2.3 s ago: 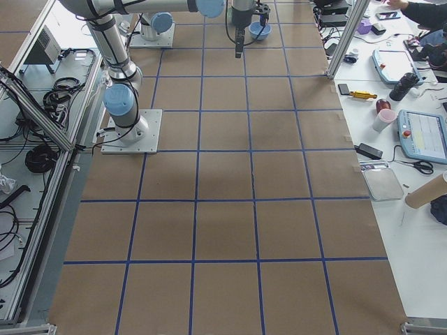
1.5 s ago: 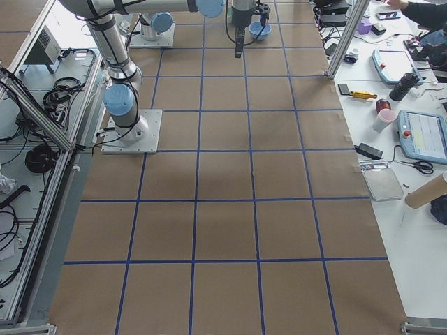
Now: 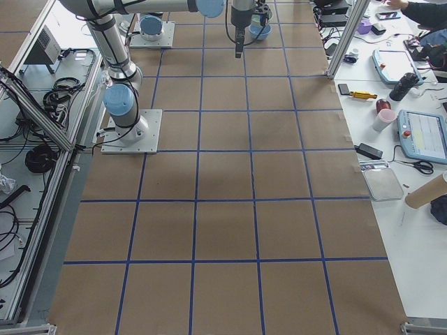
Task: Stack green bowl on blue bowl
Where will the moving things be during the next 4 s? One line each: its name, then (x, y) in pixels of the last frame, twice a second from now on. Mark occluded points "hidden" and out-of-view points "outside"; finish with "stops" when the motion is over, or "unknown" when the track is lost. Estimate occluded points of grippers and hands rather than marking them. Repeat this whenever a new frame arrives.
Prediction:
green bowl: (261, 15) (262, 19) (262, 22) (261, 24) (261, 26) stops

